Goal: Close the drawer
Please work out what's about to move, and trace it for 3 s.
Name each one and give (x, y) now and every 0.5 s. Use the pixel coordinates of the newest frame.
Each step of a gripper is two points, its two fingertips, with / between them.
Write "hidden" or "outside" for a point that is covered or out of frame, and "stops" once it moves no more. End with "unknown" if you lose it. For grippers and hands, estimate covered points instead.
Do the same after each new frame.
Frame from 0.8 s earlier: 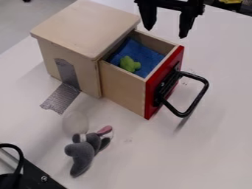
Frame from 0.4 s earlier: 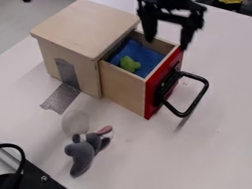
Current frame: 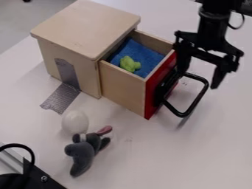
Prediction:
wooden drawer with red front: (143, 75) (140, 74) (127, 68) (114, 62) (98, 55) stops
black robot gripper: (180, 74)/(213, 88) (187, 94)/(215, 107) (174, 91)/(194, 100) (162, 88)/(172, 93) (141, 75)/(150, 78) (146, 74)/(167, 81) (149, 74)/(178, 84)

